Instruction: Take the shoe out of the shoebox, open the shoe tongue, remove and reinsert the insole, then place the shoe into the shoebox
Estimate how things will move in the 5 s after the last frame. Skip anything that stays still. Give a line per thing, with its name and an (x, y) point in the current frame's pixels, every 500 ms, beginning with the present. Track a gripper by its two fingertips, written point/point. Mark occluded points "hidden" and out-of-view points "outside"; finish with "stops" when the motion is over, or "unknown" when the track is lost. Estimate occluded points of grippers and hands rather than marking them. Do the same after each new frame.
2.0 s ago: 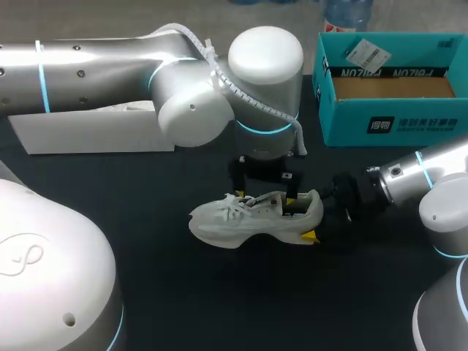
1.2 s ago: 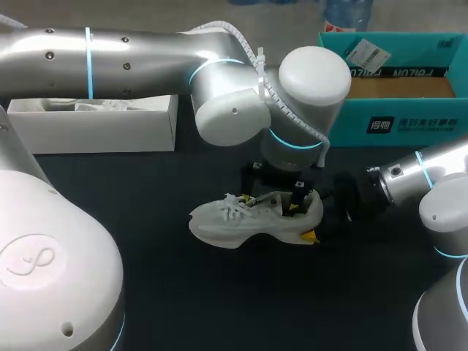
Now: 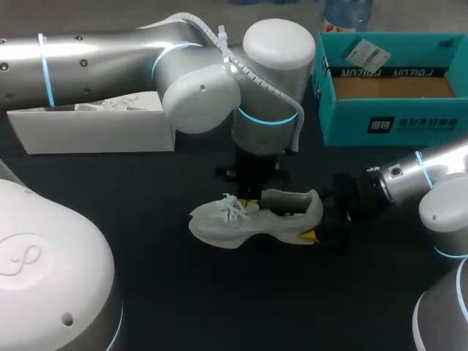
robot's left gripper: (246, 205)/(248, 205) (222, 195)/(224, 195) (208, 202)/(209, 202) (201, 206)/(217, 202) (194, 191)/(233, 187) (208, 176)/(244, 185) (219, 166)/(244, 187) (236, 164)/(246, 186) (267, 184)/(268, 186) (276, 196)/(276, 196) (279, 197)/(279, 197)

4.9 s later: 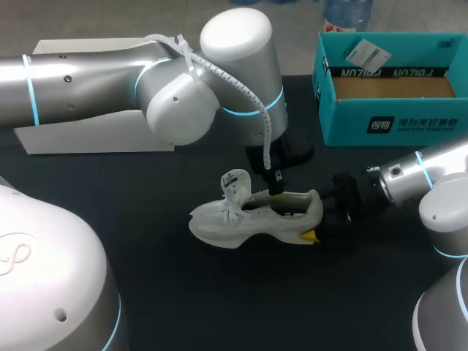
blue and black insole: (259, 221) (259, 221) (259, 221) (259, 221) (259, 221) (259, 221) (259, 220) (260, 217) (261, 213) (261, 210) (263, 208)
robot's left gripper: (277, 195)/(278, 196) (282, 204)/(282, 204) (274, 215)/(274, 216) (274, 221)/(274, 225) (276, 221)/(277, 231) (277, 219)/(278, 227) (277, 224)/(277, 225) (276, 217)/(276, 218) (272, 207)/(272, 208) (270, 199)/(271, 199) (275, 200)/(275, 200)

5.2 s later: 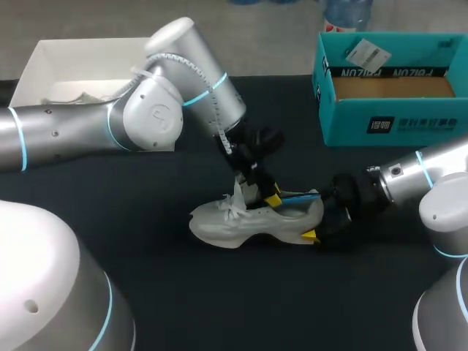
blue and black insole: (264, 208) (265, 209) (264, 209) (266, 206) (270, 200) (280, 193) (288, 183) (295, 171) (299, 166) (302, 160) (305, 155)
robot's left gripper: (277, 200)/(277, 204) (279, 198)/(280, 214) (279, 203)/(281, 212) (280, 201)/(280, 203) (282, 188)/(283, 189) (295, 181)/(296, 182) (302, 164)/(303, 165) (309, 146)/(309, 147) (310, 145)/(311, 146) (310, 145)/(311, 146) (315, 134)/(315, 134)

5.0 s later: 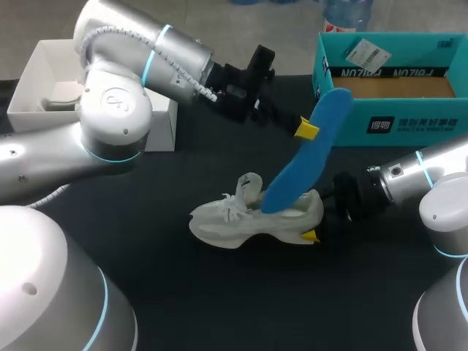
blue and black insole: (305, 155) (303, 130) (298, 125) (293, 128) stops
robot's left gripper: (315, 134)/(315, 134) (304, 100)/(304, 100) (293, 90)/(292, 90) (285, 89)/(284, 89) (281, 94)/(280, 93) stops
robot's right gripper: (302, 236)/(298, 210) (302, 236)/(298, 210) (302, 237)/(298, 210) (302, 237)/(298, 210) (302, 237)/(298, 210) (302, 238)/(297, 209) (306, 237)/(301, 206) (308, 228)/(306, 199) (303, 218)/(303, 190) (300, 212)/(303, 184) (303, 212)/(305, 184)

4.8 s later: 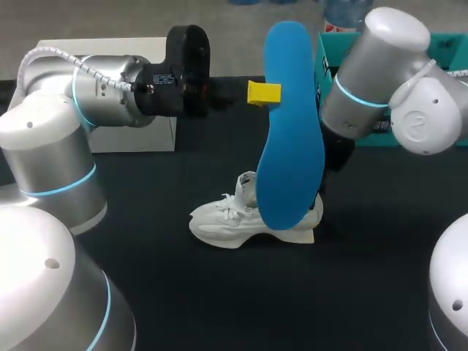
white sneaker: (257, 219) (257, 219) (257, 219) (257, 219) (257, 219) (257, 219) (257, 219) (257, 219) (257, 219) (256, 210) (254, 197)
robot's right gripper: (301, 211)/(304, 184) (303, 212)/(305, 184) (301, 212)/(304, 185) (304, 209)/(305, 179) (301, 211)/(301, 180) (301, 211)/(301, 180) (287, 202)/(284, 172) (275, 200)/(273, 180) (272, 202)/(271, 201) (272, 197)/(272, 196) (262, 184)/(263, 183)

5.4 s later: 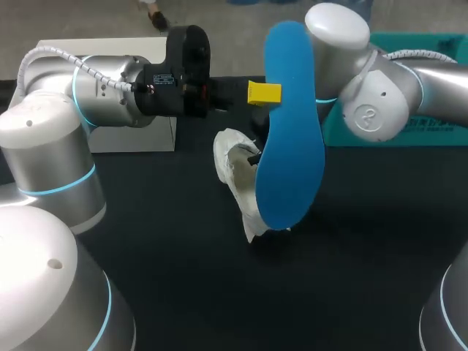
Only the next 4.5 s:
white sneaker: (252, 186) (252, 189) (258, 200) (256, 203) stops
robot's right gripper: (262, 184)/(263, 183) (261, 193)/(262, 193) (267, 203)/(268, 203) (261, 201)/(269, 202) (264, 183)/(291, 191) (273, 176)/(297, 185) (285, 146)/(302, 165) (306, 122)/(308, 150) (323, 93)/(321, 123) (319, 94)/(316, 123)

